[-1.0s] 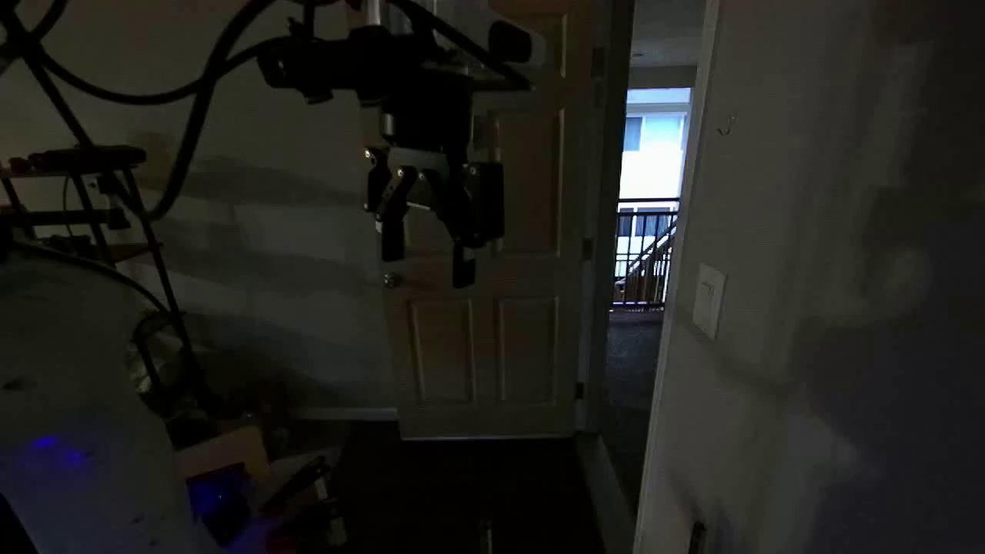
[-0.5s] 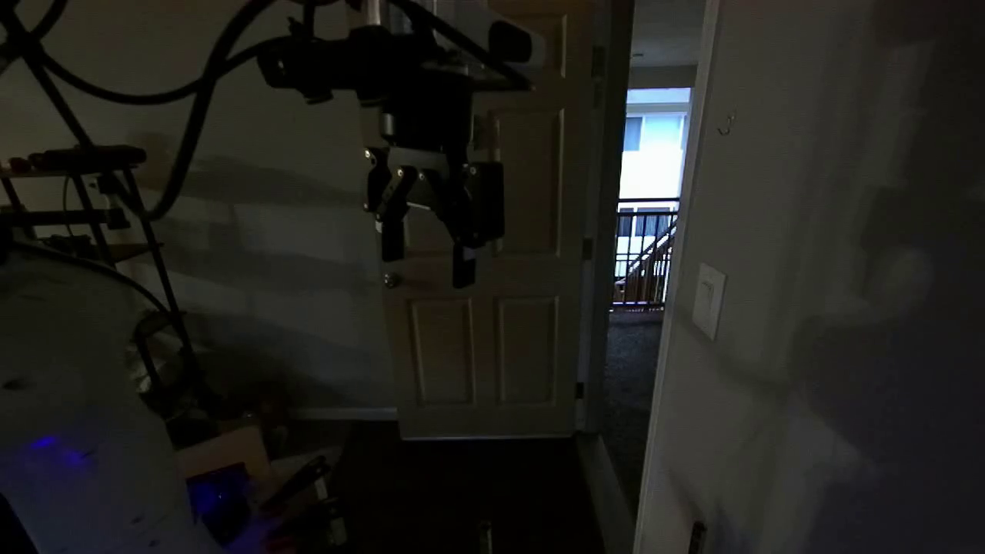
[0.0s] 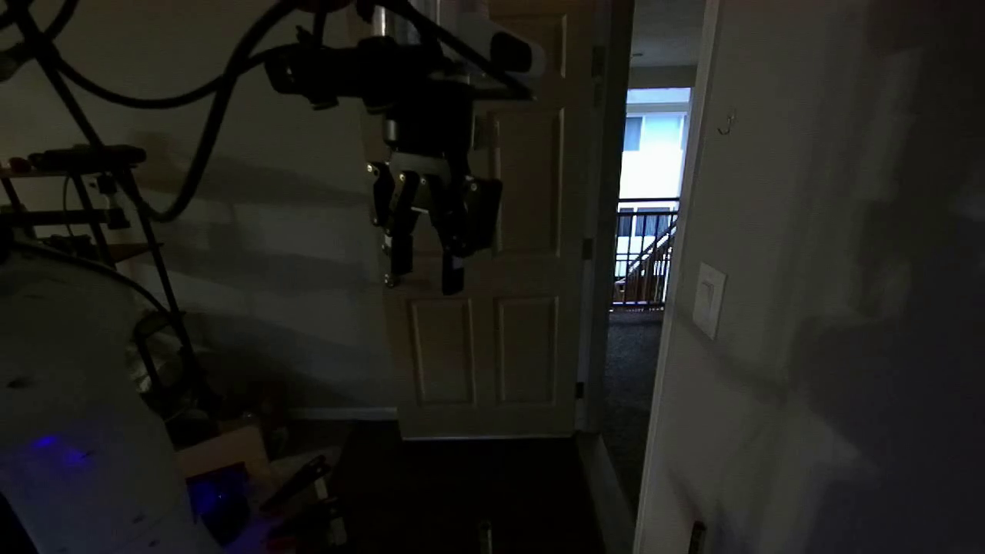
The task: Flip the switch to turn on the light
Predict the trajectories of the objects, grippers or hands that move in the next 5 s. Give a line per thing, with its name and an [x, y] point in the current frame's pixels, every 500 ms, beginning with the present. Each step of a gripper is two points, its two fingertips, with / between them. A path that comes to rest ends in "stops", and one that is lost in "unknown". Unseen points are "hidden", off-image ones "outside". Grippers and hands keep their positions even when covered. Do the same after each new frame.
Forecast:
black two-finger gripper: [402, 272]/[453, 292] [460, 285]/[494, 300] [518, 298]/[536, 307] [569, 307]/[574, 312] [585, 306]/[589, 309] [585, 306]/[589, 309] [589, 305]/[594, 308] [604, 299]/[609, 302] [623, 297]/[628, 300] [644, 297]/[648, 300] [664, 297]/[669, 300]

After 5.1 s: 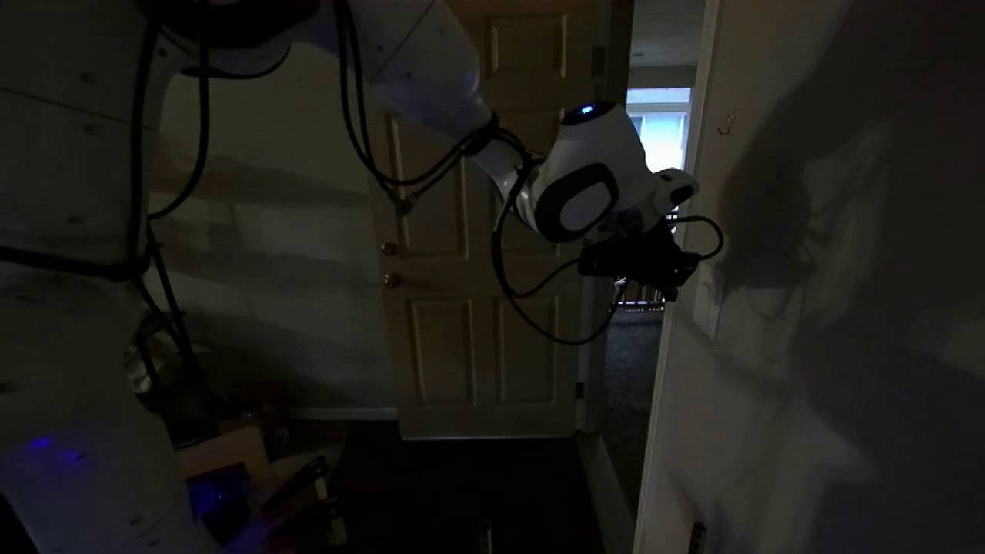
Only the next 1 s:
black two-finger gripper: [670, 297]/[674, 300] [683, 295]/[687, 299] [696, 294]/[700, 297]

